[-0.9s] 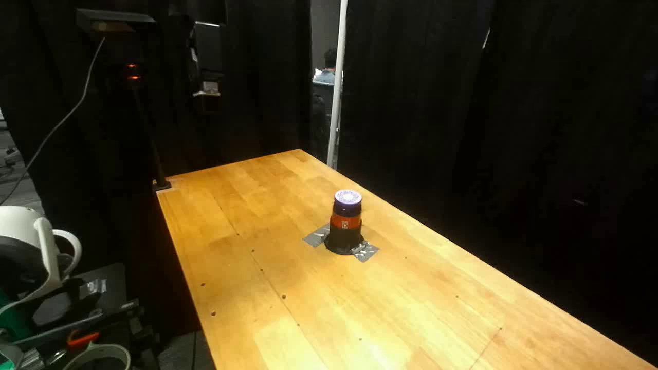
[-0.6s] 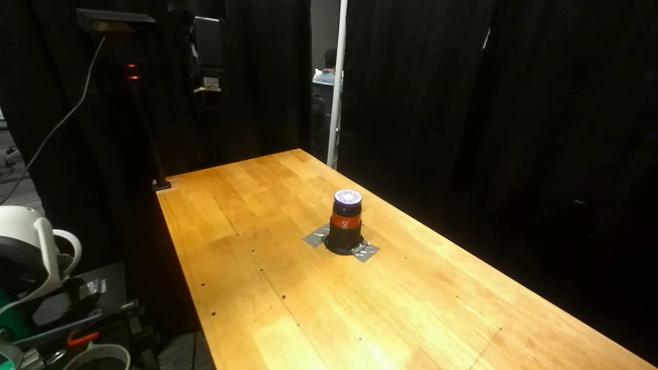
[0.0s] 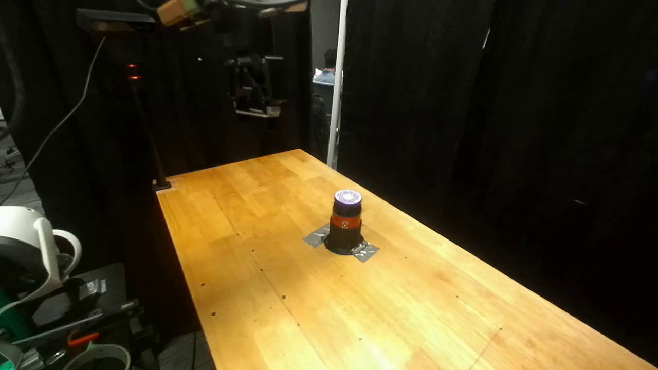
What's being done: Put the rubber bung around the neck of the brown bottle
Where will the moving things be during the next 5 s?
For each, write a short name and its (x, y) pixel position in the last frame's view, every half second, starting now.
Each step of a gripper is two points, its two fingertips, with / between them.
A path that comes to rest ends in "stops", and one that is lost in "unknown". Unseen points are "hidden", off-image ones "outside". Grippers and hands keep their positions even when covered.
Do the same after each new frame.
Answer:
thin rubber band: (257, 113) (313, 146) (334, 170) (351, 178) (362, 191) (354, 198) (351, 198) (345, 200) (341, 205) (338, 209) (334, 213)
gripper: (272, 129)/(247, 123) (334, 163)/(302, 152) (348, 186)/(319, 172) (366, 192)/(338, 179) (374, 206)/(346, 193) (367, 215)/(339, 201) (366, 212)/(335, 199) (358, 217)/(328, 203) (355, 221)/(324, 207) (346, 222)/(317, 208) (328, 227)/(305, 215)

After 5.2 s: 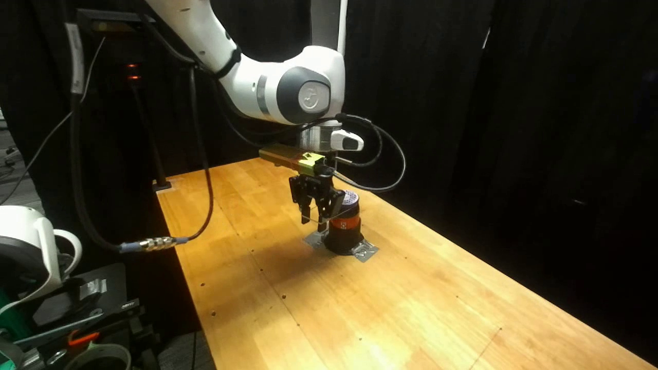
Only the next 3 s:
thin rubber band: (333, 215) (333, 216) (336, 215) (344, 204) (346, 201) (345, 207) (347, 207)
gripper: (322, 229)/(305, 221) (307, 238)/(303, 236) (313, 231)/(307, 229) (334, 196)/(328, 194) (345, 201)/(339, 199) (334, 228)/(315, 224) (339, 187)/(309, 188)

